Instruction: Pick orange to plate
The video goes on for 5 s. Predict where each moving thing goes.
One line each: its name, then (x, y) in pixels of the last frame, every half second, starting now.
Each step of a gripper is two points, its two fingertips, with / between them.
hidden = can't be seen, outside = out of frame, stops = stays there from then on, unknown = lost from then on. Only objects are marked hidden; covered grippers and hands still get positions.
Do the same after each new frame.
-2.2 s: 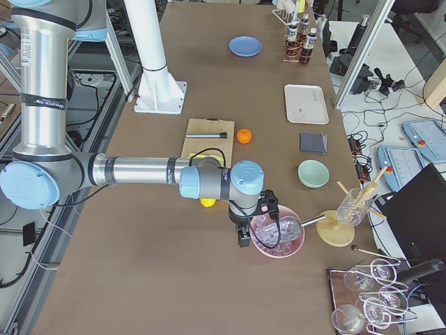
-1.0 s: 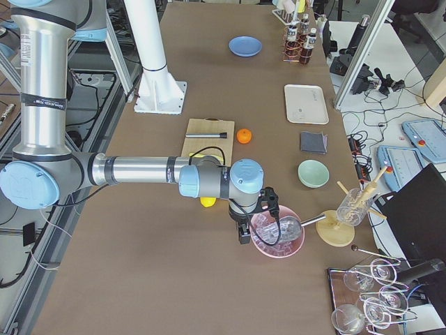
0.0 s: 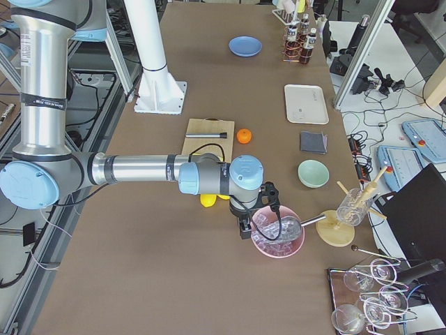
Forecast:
blue plate: (245, 46) (245, 46) (245, 46) (245, 47) (245, 47) (251, 51) (249, 62) (241, 80) (235, 93) (233, 96) (232, 99)
robot's left gripper: outside/(239, 0) (243, 8)/(242, 13) (245, 29)/(245, 33) (246, 38)/(246, 41) (246, 42)/(246, 43) (249, 43)/(249, 43) (251, 54)/(251, 54) (241, 70)/(241, 70) (230, 87)/(230, 87) (229, 91)/(229, 91) (228, 88)/(230, 92)
robot's right gripper: (237, 209)/(243, 233) (237, 207)/(243, 231) (236, 203)/(242, 226) (235, 202)/(241, 226) (230, 205)/(236, 229) (227, 209)/(235, 232) (242, 197)/(248, 221) (254, 167)/(260, 188) (254, 140)/(260, 158) (247, 124)/(251, 139) (242, 125)/(246, 138)

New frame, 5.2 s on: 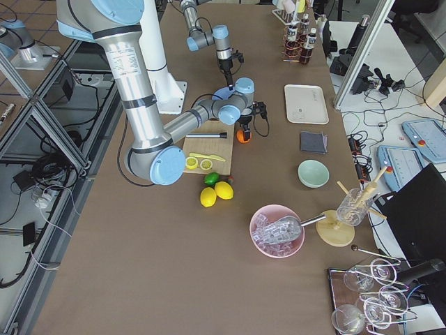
orange: (244, 136) (241, 123) (238, 110) (235, 100) (231, 98) stops
robot's left gripper: (229, 87)/(231, 92) (229, 87)/(231, 91) (239, 75)/(241, 79) (252, 52)/(253, 56) (253, 49)/(254, 53) (254, 48)/(255, 52) (263, 32)/(263, 37) (266, 9)/(266, 14) outside outside outside
robot's right gripper: (242, 127)/(246, 140) (243, 131)/(246, 142) (243, 111)/(245, 121) (232, 94)/(233, 103) (228, 93)/(230, 102) (228, 92)/(230, 103) (237, 94)/(239, 106) (261, 127)/(265, 144) (248, 185)/(255, 206) (237, 213)/(243, 237) (234, 218)/(239, 243)

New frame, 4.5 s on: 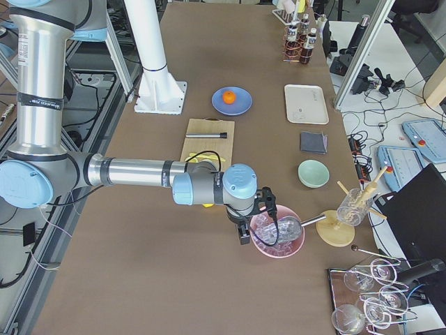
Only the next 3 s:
robot's right gripper: (237, 213)/(243, 237) (234, 218)/(239, 243) (234, 218)/(240, 243) (235, 217)/(240, 243) (234, 218)/(239, 243) (232, 219)/(237, 245) (231, 221)/(236, 246)

